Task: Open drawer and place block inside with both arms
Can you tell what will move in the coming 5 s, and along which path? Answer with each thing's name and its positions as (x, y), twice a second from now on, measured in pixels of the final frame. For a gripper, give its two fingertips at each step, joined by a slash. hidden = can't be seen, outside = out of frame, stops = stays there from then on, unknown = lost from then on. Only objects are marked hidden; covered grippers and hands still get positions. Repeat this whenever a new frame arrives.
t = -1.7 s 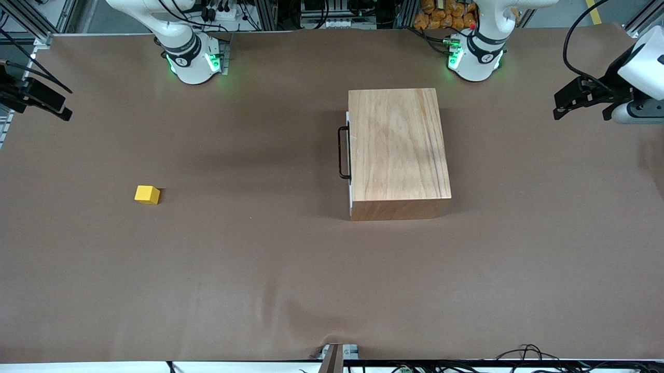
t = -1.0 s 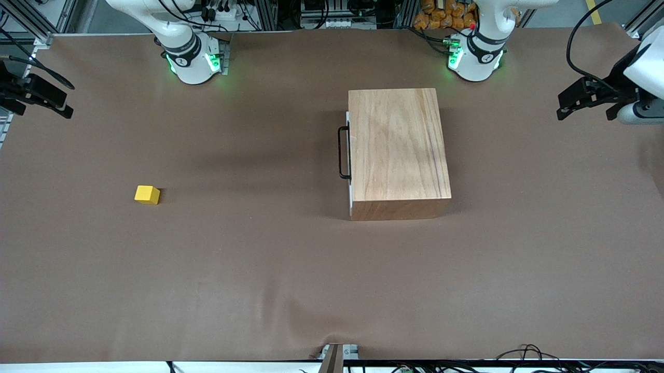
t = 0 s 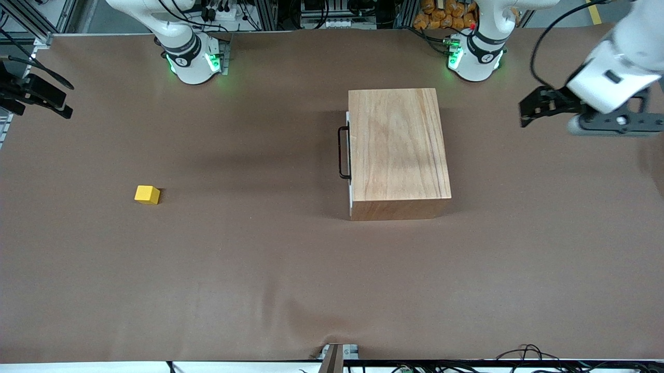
wooden drawer with black handle: (391, 153) (391, 153) (391, 153) (391, 153) (391, 153) (391, 153) (391, 153) (391, 153) (390, 153) (387, 153) (377, 153)
robot's left gripper: (524, 124)/(569, 125) (409, 127)/(450, 126) (330, 140)/(366, 135) (310, 143)/(342, 135) (307, 147)/(337, 139) (312, 153)/(340, 145) (316, 155)/(343, 147) (317, 157)/(344, 150) (313, 159)/(340, 153) (306, 161)/(334, 156) (296, 158)/(324, 155)

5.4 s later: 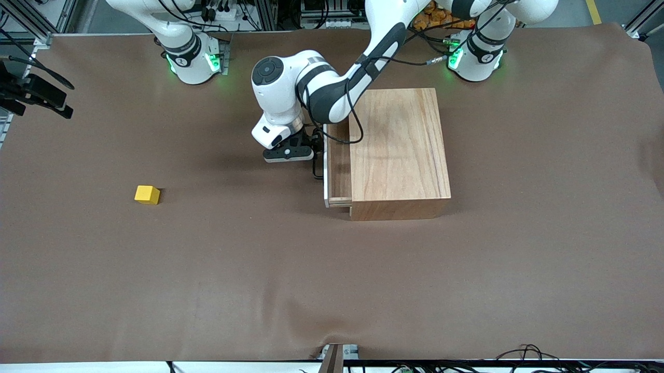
wooden drawer with black handle: (367, 153) (361, 153) (356, 153) (346, 153) (341, 153) stops
robot's left gripper: (285, 158)/(314, 156) (279, 157)/(307, 156) (275, 158)/(303, 157) (264, 153)/(293, 153) (252, 152)/(282, 154) (262, 137)/(297, 135) (322, 143)/(362, 137) (415, 146)/(457, 140) (501, 151)/(546, 147) (562, 151)/(608, 148) (589, 142)/(636, 140)
robot's right gripper: (25, 111)/(69, 114) (25, 111)/(69, 114) (25, 111)/(69, 114) (25, 111)/(69, 114) (26, 112)/(70, 115) (47, 131)/(87, 135) (81, 173)/(115, 176) (115, 195)/(143, 196) (125, 195)/(152, 194) (133, 191)/(156, 192) (142, 190)/(157, 190)

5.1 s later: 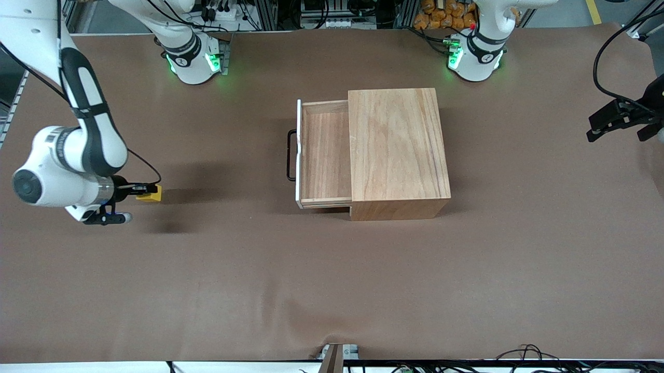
yellow block: (149, 193) (207, 177) (264, 161) (320, 146) (322, 155) stops
robot's left gripper: (591, 139)/(639, 137) (579, 127)/(627, 127) (575, 113)/(622, 114) (573, 111)/(620, 112) (571, 112)/(617, 113) (569, 112)/(615, 114) (570, 111)/(616, 113) (567, 110)/(612, 112) (563, 111)/(608, 113) stops
robot's right gripper: (139, 189)/(154, 189) (180, 179)/(198, 178) (274, 142)/(293, 141) (311, 141)/(330, 139) (312, 149)/(330, 148) (307, 151)/(338, 151) (236, 176)/(270, 185) (150, 186)/(181, 199) (67, 147)/(108, 156) (17, 117)/(62, 122) (29, 119)/(75, 122)

